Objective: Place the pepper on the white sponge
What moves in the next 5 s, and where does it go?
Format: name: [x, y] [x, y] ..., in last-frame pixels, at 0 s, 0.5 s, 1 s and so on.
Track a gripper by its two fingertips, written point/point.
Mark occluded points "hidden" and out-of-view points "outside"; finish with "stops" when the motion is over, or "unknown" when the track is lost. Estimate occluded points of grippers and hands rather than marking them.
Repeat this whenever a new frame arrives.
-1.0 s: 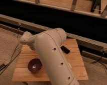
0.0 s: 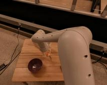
orange pepper with green stem: [47, 53] [50, 55] [55, 58] [59, 61] [63, 63] [64, 65] [66, 66] [67, 67] stops
robot's right gripper: [47, 56]/[48, 55] [50, 57]/[50, 57] [55, 60]/[55, 60] [58, 64]/[59, 63] [62, 66]/[62, 66] [64, 68]/[65, 68] [66, 69]/[66, 69] [67, 70]/[67, 70] [67, 69]/[68, 70] [66, 70]/[68, 70] [63, 69]/[72, 70]

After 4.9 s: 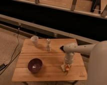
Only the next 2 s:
robot's right gripper: [63, 69]/[71, 70] [61, 68]/[73, 69] [61, 67]/[73, 67] [60, 65]/[72, 65] [54, 60]/[65, 58]

